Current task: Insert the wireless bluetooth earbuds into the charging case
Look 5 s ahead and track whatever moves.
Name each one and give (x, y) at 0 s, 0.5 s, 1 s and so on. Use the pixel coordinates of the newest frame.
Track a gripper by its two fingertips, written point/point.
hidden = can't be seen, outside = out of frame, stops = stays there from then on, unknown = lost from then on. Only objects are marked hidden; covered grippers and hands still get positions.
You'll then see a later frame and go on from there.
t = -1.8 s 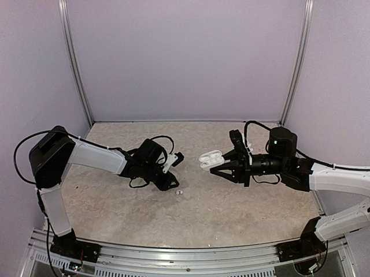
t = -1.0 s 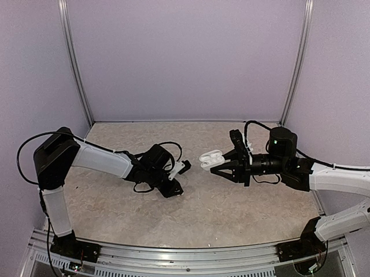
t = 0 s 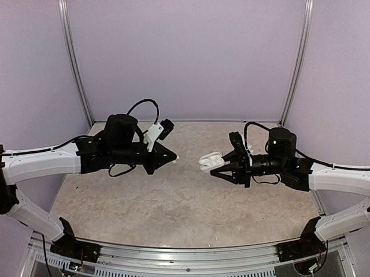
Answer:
white earbud: (176, 159) (183, 158) (203, 169) (207, 173) (204, 170) (204, 171) (206, 174) (207, 176) (205, 174) stops
white charging case: (212, 162) (208, 169) (201, 172) (199, 174) (198, 174) (198, 174) (199, 176) (200, 178) (199, 175) stops
robot's left gripper: (175, 157)/(175, 158) (181, 154)/(182, 155) (200, 167)/(200, 169) (205, 170)/(206, 171) (201, 169)/(202, 170) (201, 169)/(201, 171) (204, 174)/(204, 175) (205, 176)/(205, 177) (202, 172)/(203, 178) (198, 167)/(200, 174) (198, 167)/(199, 171)
robot's right gripper: (212, 172)/(211, 166) (208, 180)/(207, 173) (201, 183)/(200, 176) (198, 184)/(197, 177) (198, 184)/(197, 177) (198, 185)/(197, 178) (199, 187)/(198, 180) (200, 188)/(199, 182) (199, 186)/(198, 180) stops

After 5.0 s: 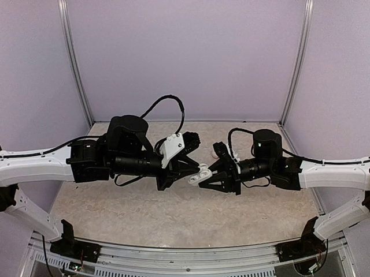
white charging case: (199, 174) (200, 174) (200, 175) (199, 174) (199, 174) (200, 175) (201, 174) (205, 165) (213, 156) (221, 159) (220, 164)
robot's left gripper: (198, 167)/(199, 171) (201, 173)/(201, 175) (200, 172)/(201, 174) (183, 153)/(187, 166) (184, 163)/(189, 189) (192, 173)/(194, 199) (194, 172)/(197, 199) (191, 164)/(197, 197) (161, 132)/(182, 155) (145, 125)/(173, 135) (140, 123)/(167, 128)
robot's right gripper: (200, 185)/(198, 178) (200, 185)/(198, 179) (200, 186)/(199, 179) (199, 185)/(198, 178) (199, 184)/(198, 177) (200, 184)/(199, 177) (201, 182)/(199, 175) (202, 175)/(201, 170) (213, 160)/(213, 157) (221, 164)/(223, 163) (219, 167)/(221, 167)

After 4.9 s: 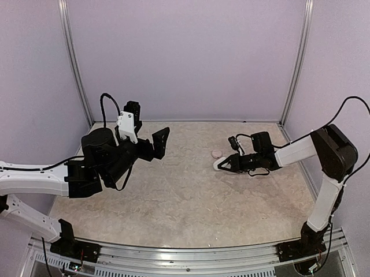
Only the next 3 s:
robot's left gripper: (141, 123)/(168, 129) (136, 126)/(162, 131) (132, 125)/(158, 129) (134, 121)/(159, 123) (127, 121)/(149, 119) (125, 138)/(145, 134) (128, 148)/(147, 145)
robot's right gripper: (219, 166)/(222, 167) (216, 166)/(219, 167) (215, 166)/(221, 168) (221, 163)/(230, 166) (232, 141)/(245, 141) (243, 148)/(258, 147) (244, 152)/(259, 152)

